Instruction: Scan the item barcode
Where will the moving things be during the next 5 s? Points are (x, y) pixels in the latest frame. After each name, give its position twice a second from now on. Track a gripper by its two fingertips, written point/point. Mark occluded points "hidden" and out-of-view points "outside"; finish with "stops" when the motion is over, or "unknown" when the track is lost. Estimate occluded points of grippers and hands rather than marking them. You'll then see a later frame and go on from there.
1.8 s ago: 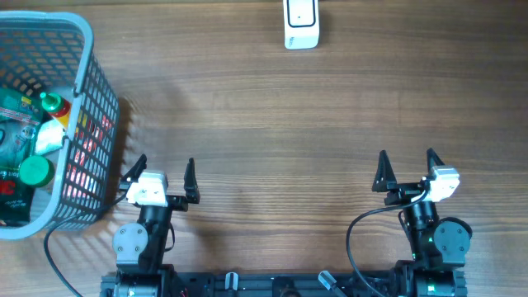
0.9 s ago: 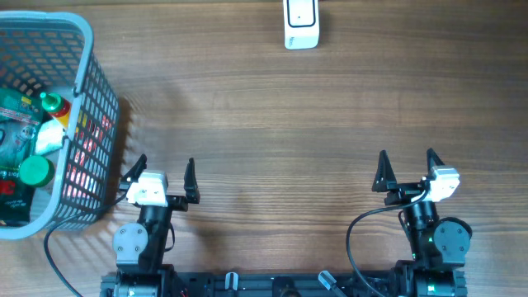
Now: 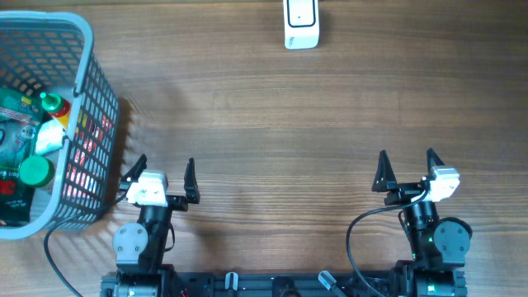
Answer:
red sauce bottle with yellow label and green cap: (62, 112) (62, 112) (62, 112) (62, 112) hidden hidden hidden (62, 112) (62, 112) (62, 112) (50, 106)
robot's left gripper: (145, 156)/(190, 159) (145, 156)/(190, 159) (159, 147)/(202, 159) (138, 136)/(189, 157) (126, 73)/(177, 77) (140, 79)/(182, 67) (28, 65)/(66, 22) (29, 120)/(36, 73) (55, 129)/(58, 88) (62, 121)/(64, 102) (61, 117)/(62, 104)

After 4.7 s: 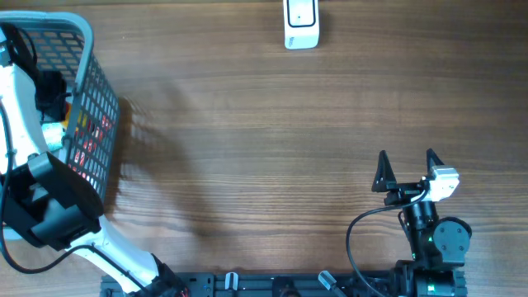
red sauce bottle with yellow label and green cap: (62, 112) (42, 101) (21, 90) (88, 93) (155, 96) (207, 101) (238, 109) (269, 118) (284, 123) stops
robot's left gripper: (62, 118)/(63, 104) (55, 116)/(56, 102) (3, 104)/(1, 85) (13, 100)/(9, 79) (128, 103)/(134, 86) (206, 103)/(218, 91) (231, 115)/(242, 105) (258, 119)/(271, 110) (277, 118)/(291, 109) (269, 130)/(302, 112) (259, 98)/(300, 75)

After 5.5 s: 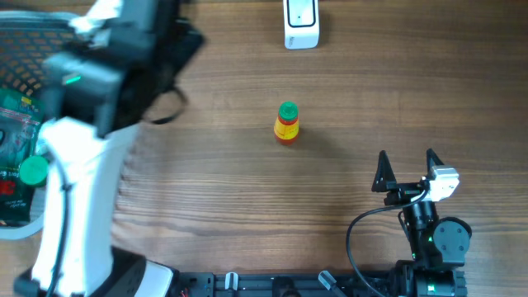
small jar with green lid: (37, 172) (37, 172) (37, 172) (37, 172) (37, 172) (37, 172) (37, 172) (37, 172) (35, 163) (63, 124) (90, 85)
robot's left gripper: (141, 78)/(178, 34) outside/(11, 78) outside (11, 193)/(12, 146) (37, 195)/(43, 156) (41, 193)/(45, 155) (43, 194)/(46, 159) (40, 192)/(42, 168) (25, 178)/(27, 152) outside (74, 98)/(83, 66)

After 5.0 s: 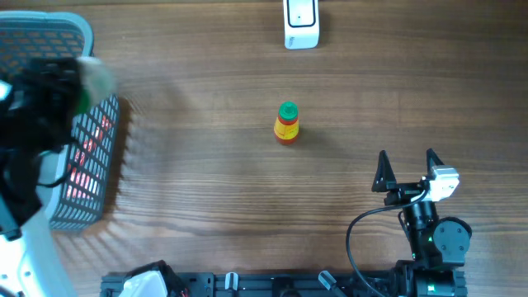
small jar with green lid: (90, 85) (189, 107) (239, 122) (249, 121) (250, 125) stops
robot's left gripper: (74, 98)/(83, 66) (172, 112)/(197, 92) (225, 122)/(250, 111) (235, 121)/(255, 107) (237, 135)/(252, 116) (237, 135)/(253, 114) (237, 134)/(254, 113) (232, 139)/(255, 110) (211, 116)/(240, 82) (107, 103)/(131, 55) outside

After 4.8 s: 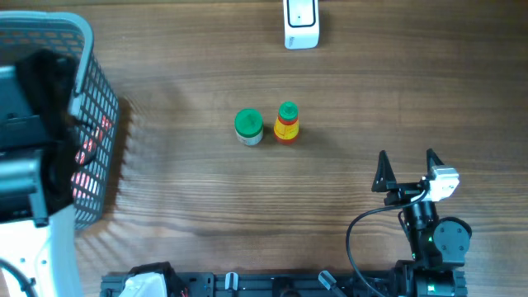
light teal soft packet: hidden (54, 134) (54, 134) (54, 134) (54, 134) (52, 115) (43, 81) (32, 62) (21, 60) (103, 90) (216, 80)
dark green 3M glove package: hidden (12, 157) (12, 157) (12, 157) (12, 157) (18, 155) (34, 152) (41, 153) (45, 153) stops
robot's left gripper: (21, 115)/(35, 57) outside (21, 152)/(28, 110) (51, 154)/(49, 121) (57, 140)/(57, 135) (65, 136)/(65, 135) (63, 81)/(63, 81) (55, 64)/(54, 64) (34, 67)/(34, 67) (119, 102)/(119, 102) (224, 94)/(224, 94)

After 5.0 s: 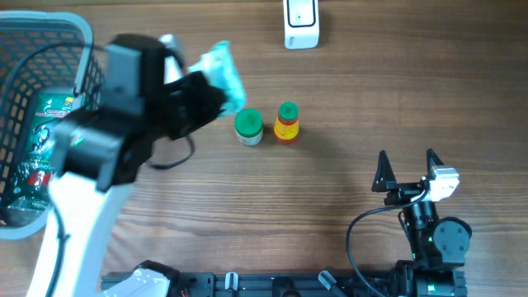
light teal soft packet: (216, 80) (327, 94) (327, 124) (326, 149) (325, 158) (326, 159) (328, 160) (328, 162) (330, 166) stops
robot's left gripper: (224, 94)/(224, 94) (321, 106)/(321, 106) (330, 128)/(330, 128) (326, 133)/(334, 134) (326, 135)/(326, 135) (321, 144)/(321, 144) (321, 149)/(322, 149) (315, 147)/(344, 163) (319, 153)/(335, 161) (325, 155)/(325, 155) (328, 160)/(328, 160)

